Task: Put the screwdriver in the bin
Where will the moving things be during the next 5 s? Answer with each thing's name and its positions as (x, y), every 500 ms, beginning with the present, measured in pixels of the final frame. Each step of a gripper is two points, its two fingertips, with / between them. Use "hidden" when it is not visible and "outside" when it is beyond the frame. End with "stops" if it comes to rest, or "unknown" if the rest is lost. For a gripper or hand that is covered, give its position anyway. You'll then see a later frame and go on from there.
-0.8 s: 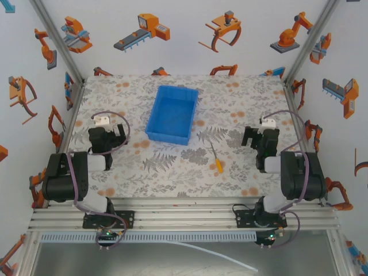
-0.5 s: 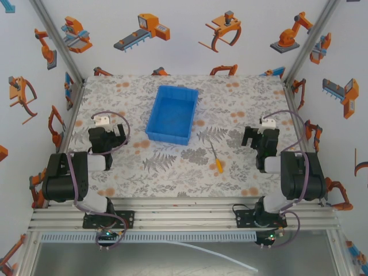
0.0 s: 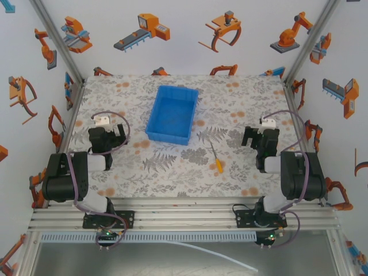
left gripper: (120, 125)/(112, 129) (120, 125)/(112, 129) (120, 120)/(111, 124) (119, 112)/(109, 116) (121, 112)/(110, 114) (124, 119)/(113, 120) (124, 119)/(112, 121) (124, 119)/(112, 121) (123, 120)/(112, 121) (123, 120)/(111, 122) (125, 124)/(114, 126)
right gripper: (244, 145)/(253, 148) (244, 145)/(253, 148) (245, 143)/(254, 145) (246, 137)/(255, 141) (236, 144)/(246, 148) (217, 164)/(227, 164) (216, 166)/(225, 166) (215, 168)/(224, 167) (216, 168)/(222, 168) (217, 167)/(222, 167) (211, 152)/(216, 151)

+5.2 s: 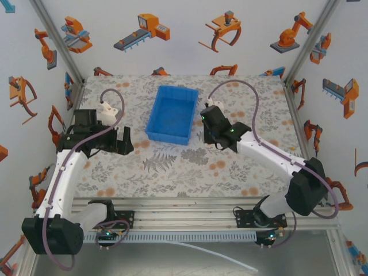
orange-handled screwdriver: hidden (182, 110) (177, 112) (176, 114) stops
left gripper: (127, 127)/(116, 129) (128, 130)/(116, 132) (128, 131)/(116, 132) (128, 130)/(116, 132) (127, 129)/(115, 131) (125, 122)/(113, 124) (125, 112)/(115, 114) (121, 115)/(113, 118) (114, 121)/(106, 126) (116, 124)/(108, 128) (120, 125)/(112, 129)
right gripper: (206, 142)/(212, 141) (182, 120)/(187, 119) (176, 120)/(181, 120) (174, 120)/(180, 119) (169, 114)/(177, 114) (175, 109)/(185, 108) (210, 127)/(221, 126) (242, 146)/(252, 150) (249, 147)/(258, 151) (247, 147)/(255, 151) (246, 143)/(255, 147)

